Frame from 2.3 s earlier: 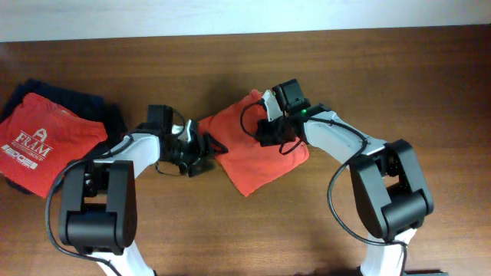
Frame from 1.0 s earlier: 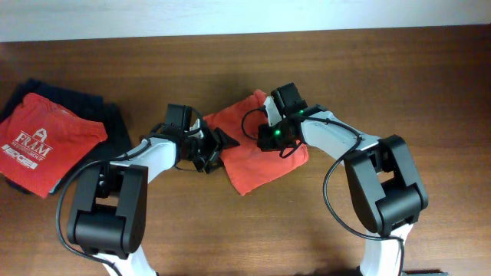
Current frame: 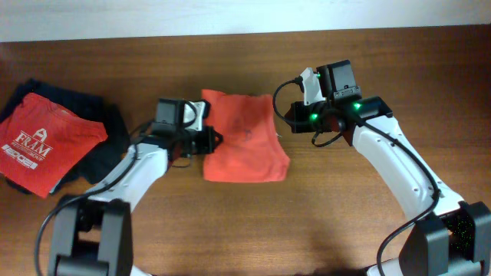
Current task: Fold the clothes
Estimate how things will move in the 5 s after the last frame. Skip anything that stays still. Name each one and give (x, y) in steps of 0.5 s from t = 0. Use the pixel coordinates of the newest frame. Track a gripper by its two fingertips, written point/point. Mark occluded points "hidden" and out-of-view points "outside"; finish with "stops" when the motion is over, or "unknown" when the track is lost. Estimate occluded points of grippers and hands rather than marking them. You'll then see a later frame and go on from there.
folded orange-red shirt: (244, 138) (178, 108) (104, 108) (61, 119) (53, 125) (55, 128) (55, 129) (56, 130) stops
robot's left gripper: (217, 139)/(220, 139) (169, 113)/(172, 113) (79, 103)/(83, 102) (27, 109)/(31, 107) (10, 130)/(23, 122) (10, 165)/(31, 140) (29, 171)/(45, 151) (45, 158)/(45, 158) (36, 183)/(42, 152) outside outside
robot's right gripper: (286, 118)/(289, 118) (286, 119)/(290, 119) (287, 122)/(290, 122) (288, 126)/(291, 126) stops

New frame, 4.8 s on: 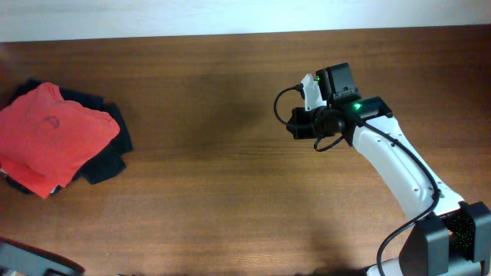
robot's left gripper: outside outside outside outside outside outside outside outside (57, 104)/(86, 93) (132, 126)/(176, 141) (132, 131)/(176, 146)
robot's right gripper: (288, 126)/(292, 126) (288, 128)/(292, 128) (288, 128)/(292, 128) (289, 130)/(293, 130) (289, 131)/(293, 131) (289, 132)/(293, 132) (290, 133)/(293, 133) (290, 134)/(294, 134) (288, 131)/(298, 131) (306, 126)/(341, 116) (308, 136)/(347, 125)

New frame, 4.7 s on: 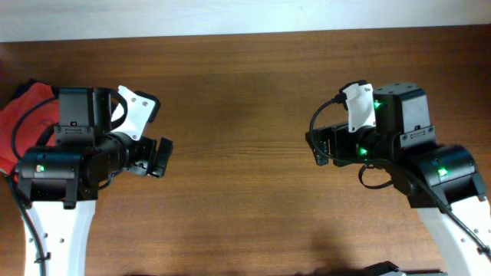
robot's left gripper: (132, 133)/(176, 149) (132, 131)/(176, 146) (132, 131)/(176, 146) (132, 131)/(176, 146) (132, 131)/(176, 146) (132, 130)/(176, 146) (132, 130)/(176, 146) (132, 130)/(176, 146) (116, 123)/(163, 137) (124, 164)/(168, 174) (136, 177)/(177, 186)
robot's right gripper: (308, 136)/(347, 125) (309, 138)/(348, 127) (311, 124)/(352, 108) (355, 148)/(402, 137) (338, 190)/(379, 180) (330, 199)/(367, 189) (327, 201)/(363, 191) stops

